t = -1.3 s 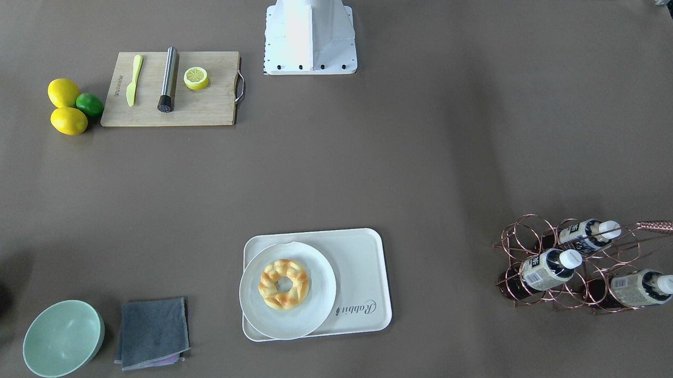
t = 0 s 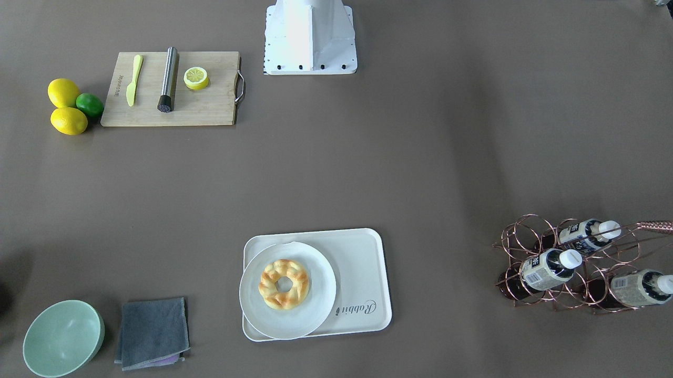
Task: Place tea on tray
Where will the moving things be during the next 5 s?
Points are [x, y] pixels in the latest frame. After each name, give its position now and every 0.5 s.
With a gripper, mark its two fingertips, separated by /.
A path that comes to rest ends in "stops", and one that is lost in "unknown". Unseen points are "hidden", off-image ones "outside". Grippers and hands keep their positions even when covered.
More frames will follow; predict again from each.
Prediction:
robot's left gripper: outside outside outside outside outside outside outside outside/[656, 155] [653, 176]/[609, 165] [629, 194]/[588, 185] [630, 210]/[587, 201]
robot's right gripper: outside outside outside outside outside outside [10, 168]/outside [101, 171]/[52, 190] [157, 160]/[111, 183] [206, 153]/[163, 178] [210, 152]/[167, 177]

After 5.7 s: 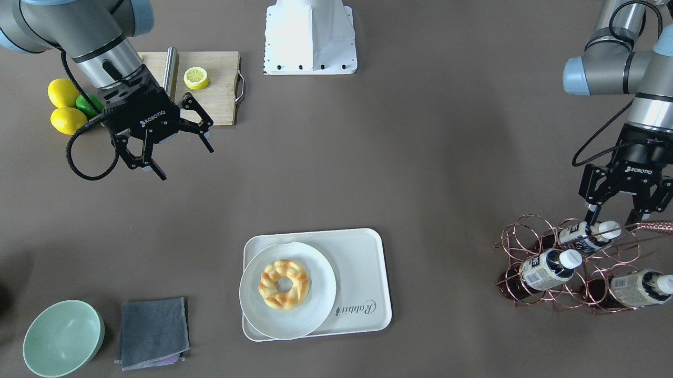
dark tea bottle with white cap: [576, 238] [576, 238] [576, 238] [577, 238] [611, 216] [635, 196] [603, 178] [571, 160] [479, 150] [392, 148] [349, 153]
robot's left gripper: [628, 230]/[591, 224] [627, 235]/[592, 229] [622, 236]/[595, 231] [626, 235]/[609, 231] [662, 223]/[644, 218] outside outside [612, 136]/[595, 129] [480, 134]/[464, 128] [368, 126]/[352, 121] [341, 136]/[325, 132]

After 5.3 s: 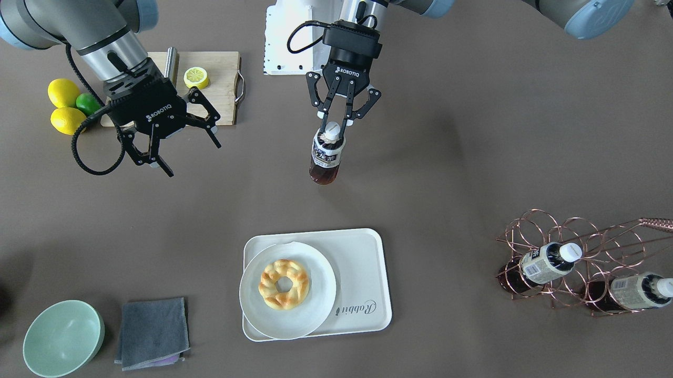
robot's left gripper: [338, 137]/[322, 133] [333, 133]/[318, 129] [333, 133]/[318, 129] [351, 131]/[310, 121] [368, 125]/[324, 111] [467, 148]/[422, 134] [576, 161]/[529, 147] [591, 168]/[545, 153] [593, 164]/[549, 150] [597, 161]/[554, 148] [598, 161]/[555, 148]
robot's right gripper: [217, 148]/[174, 174] [218, 148]/[174, 174] [217, 148]/[174, 175] [218, 148]/[175, 174] [230, 144]/[187, 171] [275, 129]/[233, 156] [309, 120]/[268, 143] [329, 106]/[290, 127] [333, 106]/[295, 125] [332, 112]/[296, 129] [330, 119]/[296, 134]

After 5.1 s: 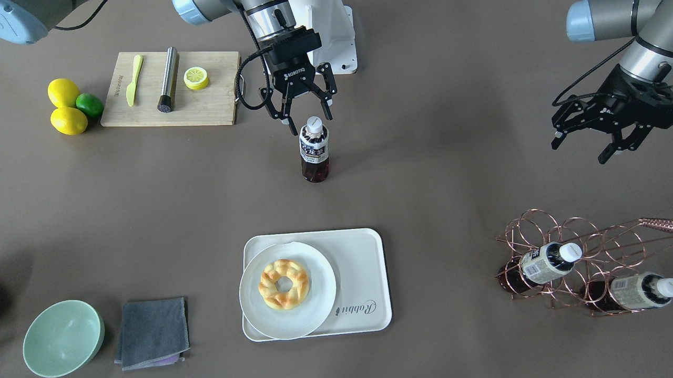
dark tea bottle with white cap: [314, 151] [314, 151] [314, 151] [331, 184] [350, 224] [365, 259] [357, 267] stops
robot's left gripper: [598, 161]/[555, 148] [598, 161]/[554, 148] [598, 161]/[554, 147] [598, 159]/[555, 145] [607, 156]/[564, 142] [612, 156]/[568, 142] [611, 157]/[568, 142] [611, 157]/[568, 142] [611, 157]/[568, 142] [611, 155]/[568, 141] [670, 141]/[628, 126]
robot's right gripper: [330, 120]/[298, 135] [330, 122]/[300, 135] [327, 126]/[312, 133] [336, 132]/[319, 139] [369, 190]/[350, 196] [384, 248]/[366, 254] [376, 256]/[358, 261] [373, 254]/[355, 259] [379, 251]/[354, 258] [385, 236]/[335, 253] [242, 213]/[189, 220]

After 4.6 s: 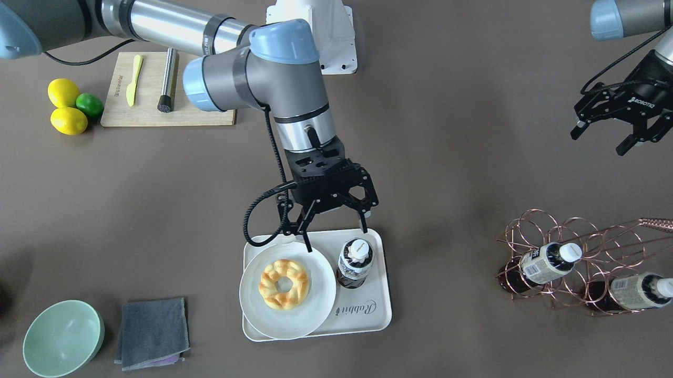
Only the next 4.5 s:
robot's left gripper: [613, 154]/[570, 139] outside/[647, 122] outside outside outside stops
robot's right gripper: [374, 234]/[323, 252] [208, 206]/[155, 212] [13, 167]/outside outside outside outside stops

